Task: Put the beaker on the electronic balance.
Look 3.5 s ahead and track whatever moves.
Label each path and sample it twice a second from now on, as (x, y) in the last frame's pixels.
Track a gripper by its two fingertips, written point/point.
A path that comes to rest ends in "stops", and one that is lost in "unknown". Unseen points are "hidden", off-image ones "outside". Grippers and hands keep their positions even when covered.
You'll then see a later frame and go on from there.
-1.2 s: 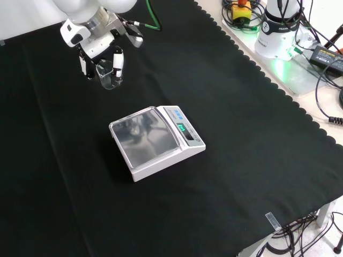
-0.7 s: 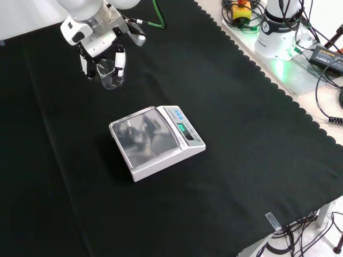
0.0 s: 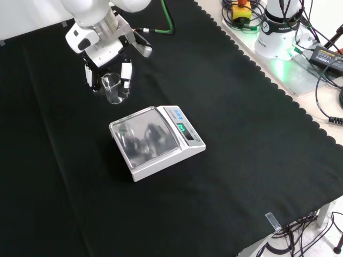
clear glass beaker: (114, 88) (122, 101) (132, 109) (139, 120) (141, 129) (142, 133) stops
robot gripper: (98, 92)/(124, 94) (108, 105)/(133, 106) (118, 116)/(144, 115) (127, 128)/(152, 125) (130, 137)/(154, 134) (129, 142)/(156, 136) (125, 140)/(161, 132) (121, 134)/(167, 125)

